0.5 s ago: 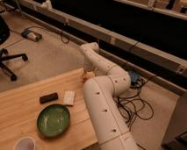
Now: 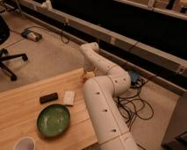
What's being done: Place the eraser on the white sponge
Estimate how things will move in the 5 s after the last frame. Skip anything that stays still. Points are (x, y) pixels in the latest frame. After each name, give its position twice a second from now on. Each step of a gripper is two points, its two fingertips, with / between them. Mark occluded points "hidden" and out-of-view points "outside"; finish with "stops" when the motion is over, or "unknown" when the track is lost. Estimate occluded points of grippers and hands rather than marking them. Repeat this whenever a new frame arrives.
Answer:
robot's right gripper: (82, 80)/(97, 77) (82, 80)/(97, 77) (82, 80)/(96, 77) (79, 82)/(94, 77) (75, 81)/(91, 76) (70, 83)/(87, 78) (69, 84)/(85, 79) (64, 86)/(80, 79) (58, 90)/(74, 83) (56, 92)/(72, 86) (53, 94)/(69, 87)

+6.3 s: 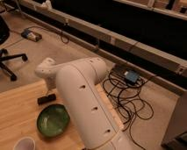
robot's right gripper: (50, 96)/(66, 89) (49, 96)/(66, 88) (46, 94)/(62, 85) (47, 99)/(59, 87) (46, 101)/(56, 88) (44, 105)/(53, 91) (45, 106)/(53, 93) (48, 102)/(52, 95) (47, 102)/(52, 95) (46, 99)/(50, 93) (47, 101)/(51, 94)

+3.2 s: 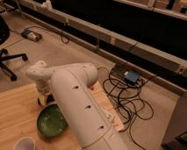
black eraser: (47, 99) (47, 99) (47, 98) (47, 98) (47, 97) (48, 97) (48, 96) (48, 96) (48, 95) stops
robot's right gripper: (46, 105)/(52, 95) (48, 102)/(52, 95) (47, 100)/(51, 93) (47, 101)/(51, 94) (47, 101)/(51, 94) (47, 101)/(51, 94) (47, 99)/(51, 92) (46, 98)/(51, 91) (48, 98)/(52, 92) stops

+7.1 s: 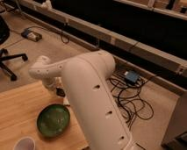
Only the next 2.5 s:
black eraser: (58, 91) (64, 93) (67, 94) (69, 96) (69, 97) (70, 99)
robot's right gripper: (59, 93)/(59, 92) (64, 93)/(65, 92) (64, 96)/(68, 92) (67, 97)/(69, 95) (66, 102)/(72, 95) (65, 104)/(74, 93)

